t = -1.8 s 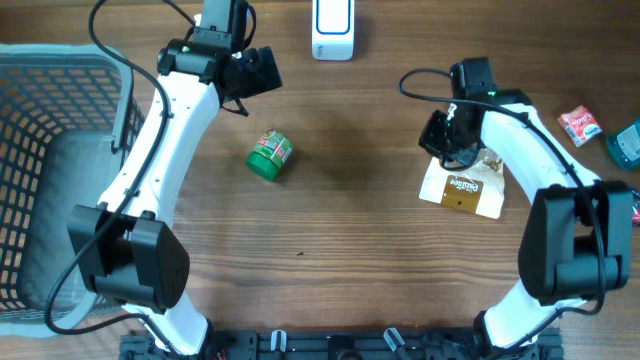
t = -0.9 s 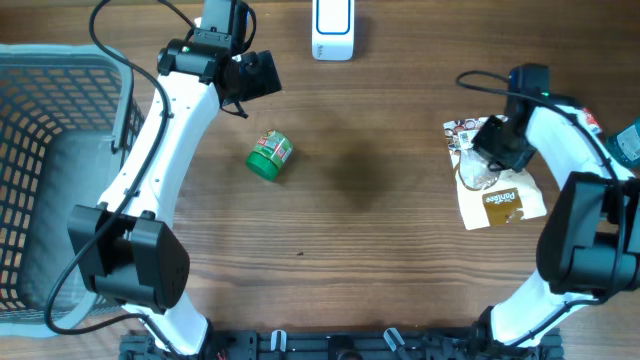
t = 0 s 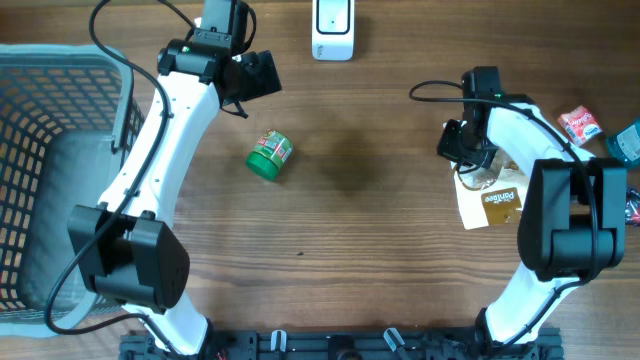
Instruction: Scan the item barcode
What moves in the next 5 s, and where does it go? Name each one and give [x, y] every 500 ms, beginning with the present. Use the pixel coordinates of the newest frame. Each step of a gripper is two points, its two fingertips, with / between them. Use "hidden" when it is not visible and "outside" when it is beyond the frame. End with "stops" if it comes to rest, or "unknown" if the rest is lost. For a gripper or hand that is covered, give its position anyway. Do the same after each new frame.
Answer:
white and brown snack pouch: [492, 172] [528, 186] [565, 199] [579, 205] stops
robot's left gripper: [220, 93]/[268, 78] [220, 93]/[268, 78] [219, 94]/[268, 79] [219, 95]/[268, 80] [219, 99]/[267, 84] [202, 79]/[259, 63] [180, 71]/[243, 53] [178, 99]/[241, 82] [222, 131]/[262, 92] [241, 154]/[276, 117] [251, 179]/[281, 143]
robot's right gripper: [455, 158]/[456, 158] [502, 163]/[505, 165] [513, 156]/[549, 185] [522, 181]/[532, 190] [484, 176]/[488, 179] [391, 140]/[435, 140] [316, 153]/[353, 125] [329, 126]/[372, 106] [385, 127]/[431, 124] [387, 139]/[433, 136] [389, 138]/[435, 136]

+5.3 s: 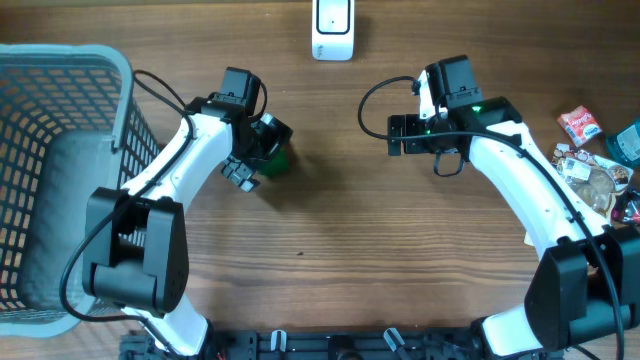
small jar with green lid: [270, 156] [270, 154] [258, 155] [252, 152] stops
robot's left gripper: [259, 179]/[286, 142] [261, 180]/[289, 143] [235, 186]/[269, 155] [223, 191]/[260, 163] [237, 161]/[278, 131] [242, 166]/[280, 139] [227, 175]/[265, 146] [228, 165]/[265, 136] [230, 153]/[269, 128] [227, 160]/[268, 137] [229, 164]/[265, 133]

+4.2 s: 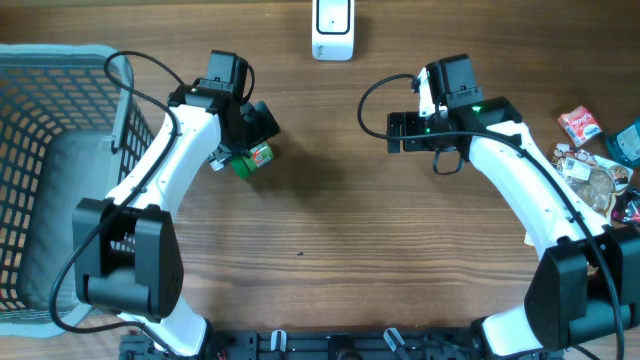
small jar with green lid: [251, 157] [251, 156] [251, 155] [251, 154] [251, 154] [252, 154] [250, 156] [249, 159] [255, 162] [278, 157] [309, 139]
robot's left gripper: [229, 155]/[269, 131] [227, 161]/[267, 137] [231, 163]/[264, 130] [233, 161]/[264, 126] [231, 161]/[261, 126] [233, 161]/[262, 126] [227, 169]/[256, 135] [232, 176]/[261, 142] [239, 173]/[262, 146] [274, 167]/[293, 136] [312, 154]/[323, 116]

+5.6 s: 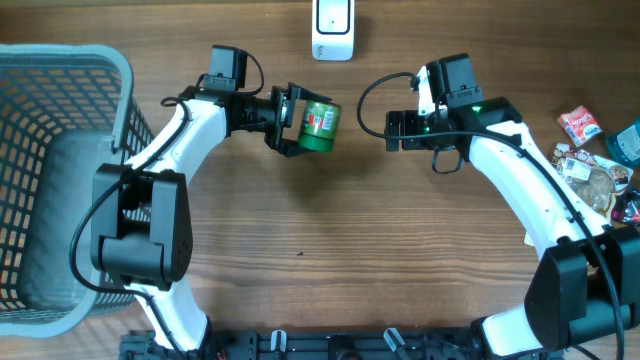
small jar with green lid: [319, 126] [332, 116] [314, 92] [296, 47] [303, 18] [317, 11] [319, 10] [318, 10] [318, 10] [324, 10] [332, 13]
robot's left gripper: [322, 143]/[329, 103] [332, 128]/[343, 93] [305, 105]/[324, 76] [279, 53]/[301, 27] [283, 22]/[313, 3] [308, 9]/[345, 1] [305, 11]/[342, 7] [303, 11]/[339, 8] [301, 6]/[338, 7] [310, 8]/[347, 14] [317, 11]/[353, 18]
robot's right gripper: [386, 133]/[432, 131] [386, 130]/[432, 129] [385, 128]/[431, 126] [384, 121]/[430, 120] [385, 106]/[431, 105] [417, 97]/[462, 101] [412, 99]/[455, 100] stops

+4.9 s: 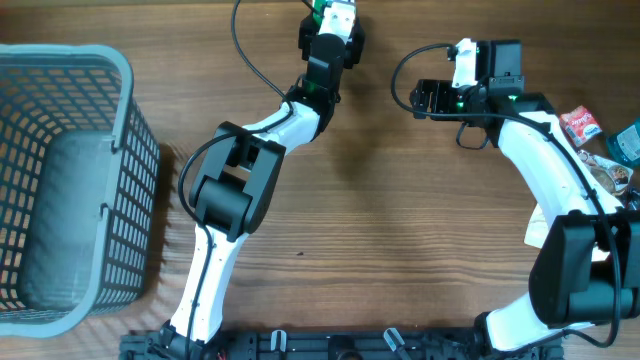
small jar with green lid: [333, 12] [328, 17] [344, 39] [373, 82] [392, 146] [396, 173] [390, 188] stops
robot's left gripper: [318, 11]/[354, 19] [312, 17]/[349, 21] [325, 29]/[362, 35] [358, 83]/[394, 92] [364, 150]/[402, 153] [368, 183]/[407, 183] [367, 180]/[414, 178] [309, 99]/[363, 84] [182, 99]/[234, 66] [175, 108]/[227, 75] [168, 112]/[221, 78]
robot's right gripper: [412, 96]/[455, 97] [412, 96]/[455, 97] [422, 95]/[465, 103] [515, 70]/[560, 95] [509, 93]/[548, 124] [503, 106]/[541, 141] [505, 108]/[542, 142] [530, 126]/[573, 160] [398, 150]/[446, 157] [370, 170]/[415, 174] [370, 168]/[417, 174]

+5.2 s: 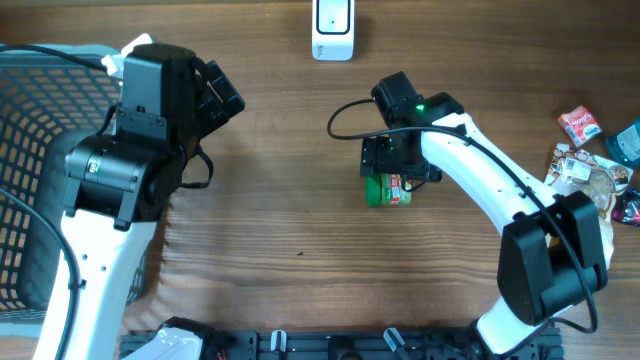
small jar with green lid: [388, 191] [388, 192] [387, 193] [395, 191] [468, 181] [541, 170] [581, 162] [594, 162] [588, 160] [577, 159] [568, 157]
white and brown snack pouch: [579, 205] [579, 205] [579, 205] [579, 205] [579, 205] [579, 205] [581, 201] [591, 202] stops
robot's left gripper: [168, 112]/[221, 78] [168, 114]/[221, 80] [168, 114]/[221, 81] [168, 115]/[221, 81] [168, 114]/[221, 81] [164, 114]/[217, 80] [157, 113]/[211, 78] [157, 113]/[211, 78] [157, 114]/[211, 79] [150, 104]/[203, 68] outside
robot's right gripper: [370, 170]/[417, 173] [365, 180]/[411, 175] [366, 188]/[402, 184] [375, 184]/[412, 182] [447, 150]/[485, 161] [536, 147]/[568, 173] [578, 140]/[606, 170] [597, 134]/[632, 170] [613, 113]/outside outside outside

